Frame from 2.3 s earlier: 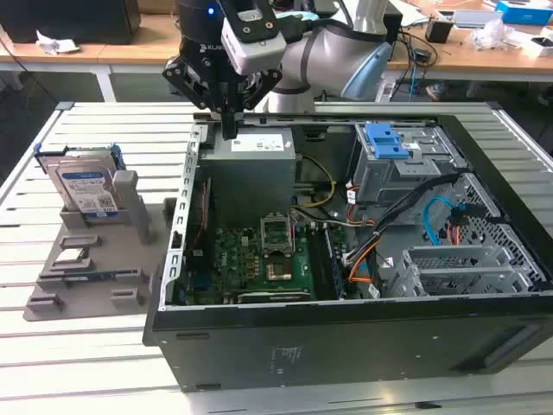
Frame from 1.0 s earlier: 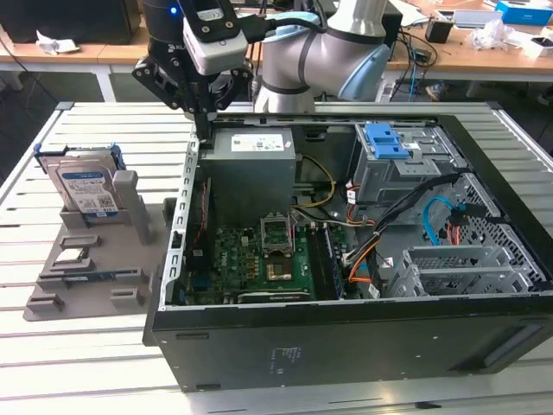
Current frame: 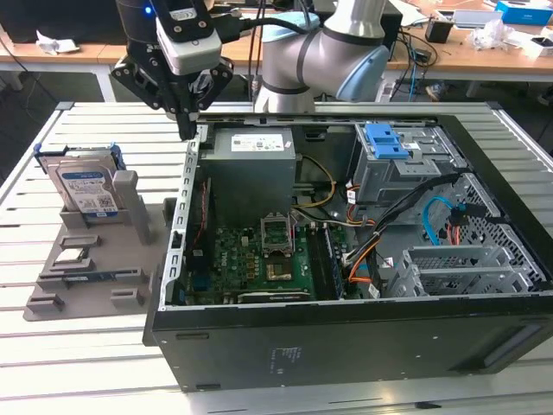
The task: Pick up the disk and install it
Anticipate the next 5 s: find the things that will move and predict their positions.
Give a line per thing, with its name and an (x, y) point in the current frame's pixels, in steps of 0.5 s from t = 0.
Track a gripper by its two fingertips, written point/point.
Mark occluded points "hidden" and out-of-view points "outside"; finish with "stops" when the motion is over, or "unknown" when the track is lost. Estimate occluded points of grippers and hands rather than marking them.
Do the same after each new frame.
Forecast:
gripper: (196, 136)/(196, 136) (188, 137)/(187, 137) (181, 137)/(180, 137) (174, 137)/(173, 137) (166, 137)/(165, 137) (157, 137)/(157, 137) (151, 137)/(151, 137) (141, 137)/(140, 137) (132, 137)/(132, 137) (122, 138)/(121, 138) (112, 138)/(112, 138)

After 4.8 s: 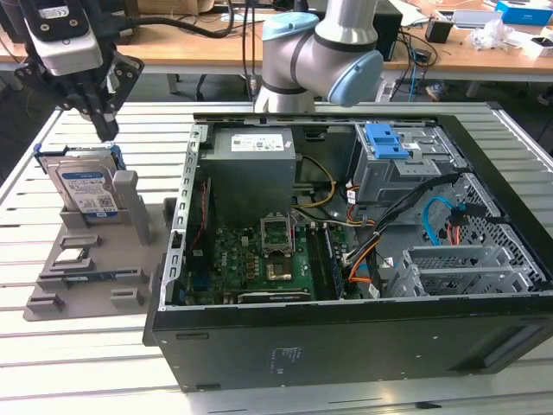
gripper: (116, 138)/(116, 138) (105, 138)/(104, 138) (97, 138)/(96, 138) (89, 138)/(89, 138) (79, 139)/(78, 139) (70, 139)/(70, 139) (60, 139)/(60, 139) (53, 139)/(52, 139) (45, 139)/(44, 139) (38, 139)/(38, 139) (30, 140)/(30, 140)

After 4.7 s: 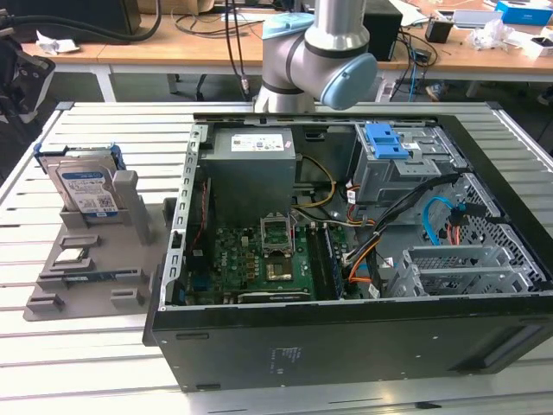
gripper: (36, 139)/(35, 139) (28, 140)/(27, 140) (23, 140)/(23, 140) stops

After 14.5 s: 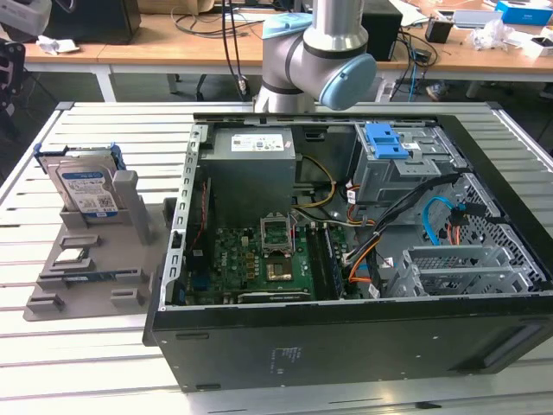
gripper: (12, 139)/(12, 139) (12, 139)/(12, 139) (11, 139)/(11, 140) (11, 139)/(11, 140) (11, 139)/(11, 140) (11, 140)/(10, 140) (10, 140)/(10, 140) (15, 135)/(6, 145) (19, 129)/(0, 149) (21, 126)/outside (27, 118)/(6, 139)

